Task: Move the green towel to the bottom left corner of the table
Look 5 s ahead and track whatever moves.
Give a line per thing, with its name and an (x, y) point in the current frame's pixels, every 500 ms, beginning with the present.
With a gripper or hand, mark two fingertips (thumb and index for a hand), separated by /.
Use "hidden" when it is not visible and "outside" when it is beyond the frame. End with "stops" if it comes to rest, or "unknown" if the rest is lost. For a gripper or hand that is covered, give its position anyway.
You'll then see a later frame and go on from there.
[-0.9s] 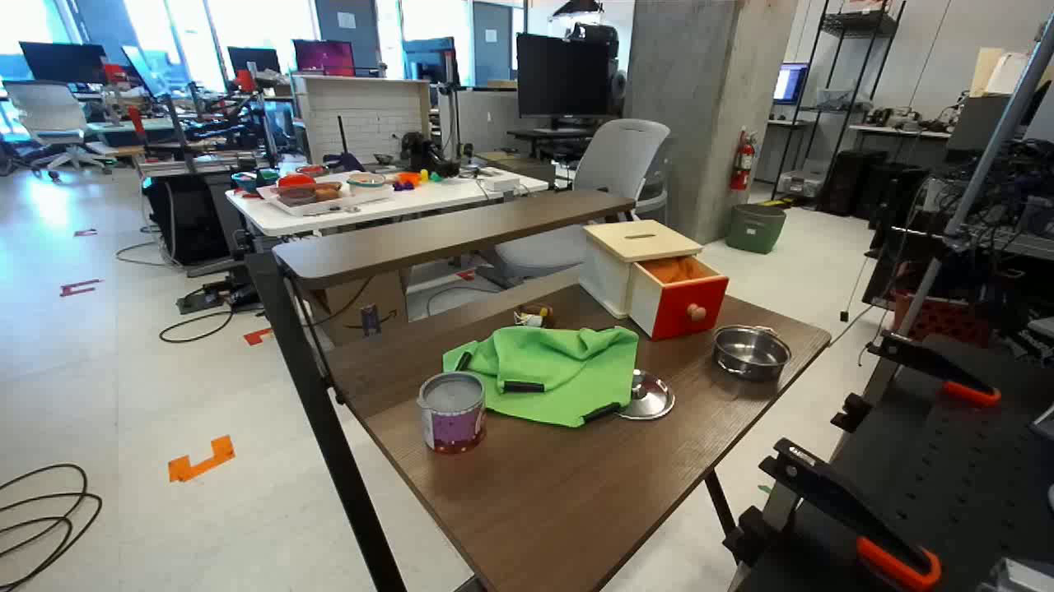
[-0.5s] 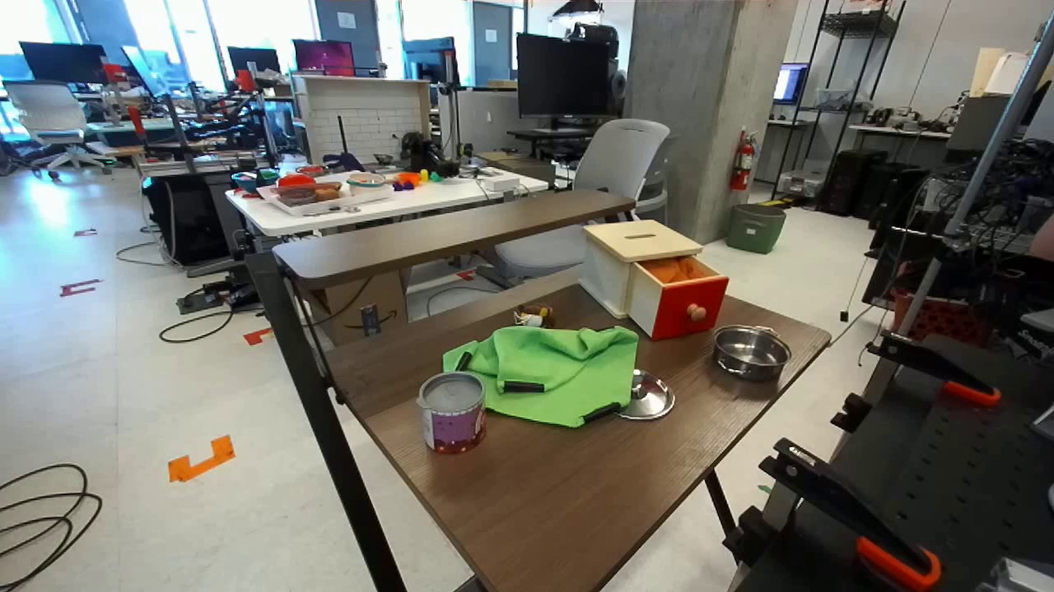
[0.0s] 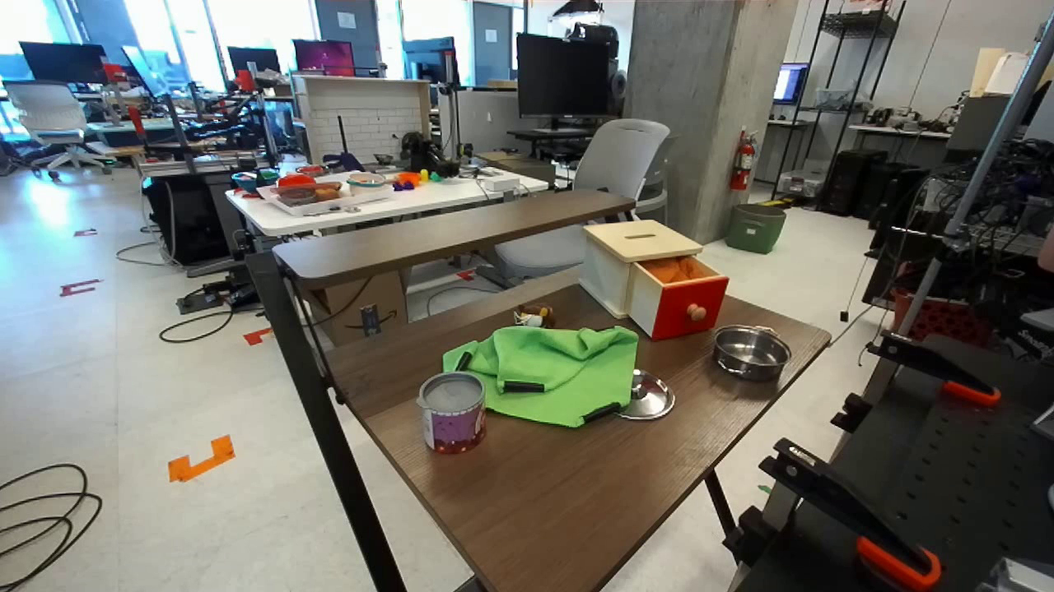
human hand: outside outside outside (1033, 170)/(1002, 180) (1028, 173)/(996, 186) (1023, 176)/(989, 193) (1026, 167)/(993, 184) (1035, 148)/(1005, 161) (1031, 144)/(1003, 157) (1008, 163)/(980, 178) (984, 182)/(956, 199)
gripper: outside outside outside (907, 103)/(859, 103) (783, 233)/(716, 241) (687, 274)/(618, 279) (691, 273)/(622, 279) (682, 266)/(613, 269) (636, 273)/(567, 270) (601, 312)/(535, 312) (587, 325)/(524, 334)

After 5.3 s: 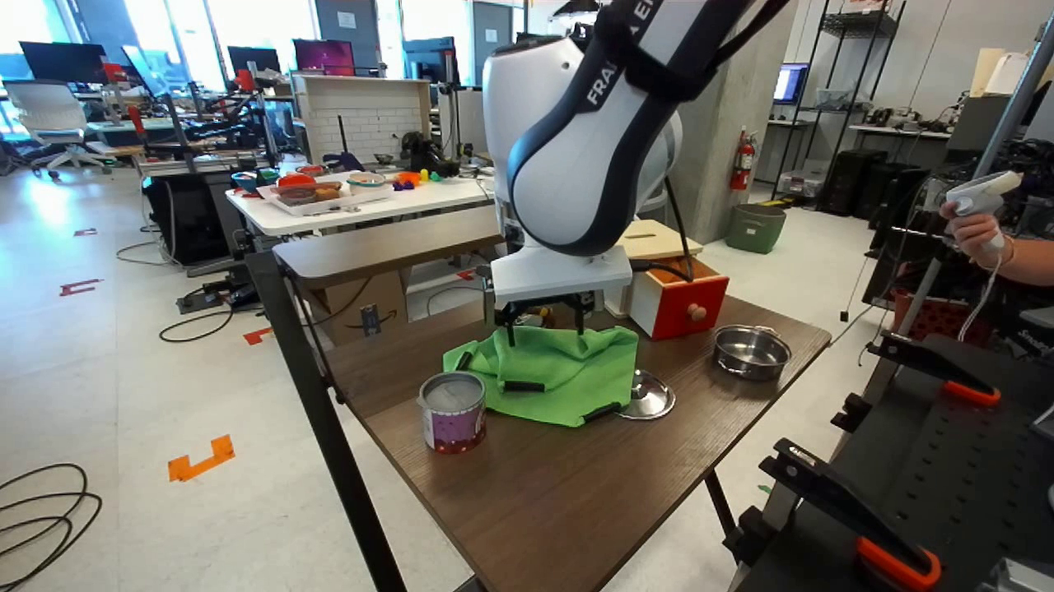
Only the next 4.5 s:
green towel: (545, 373) (545, 373) (547, 374) (557, 377) (578, 388) (591, 411) (590, 437) (584, 457) (582, 475) (580, 493)
steel pot lid: (641, 395) (641, 395) (641, 395) (641, 395) (642, 395) (651, 400) (659, 406) (659, 408) hidden hidden
human hand: (972, 192)/(944, 211) (996, 197)/(967, 215) (1021, 203)/(991, 222) (1038, 207)/(1008, 229) outside outside outside outside outside outside
gripper: (576, 329)/(515, 340) (556, 342)/(495, 353) (558, 353)/(497, 365) (564, 359)/(503, 374) (576, 377)/(518, 399) (591, 391)/(536, 420) (586, 401)/(535, 439) (572, 433)/(535, 488) (563, 455)/(538, 523) (555, 467)/(532, 542)

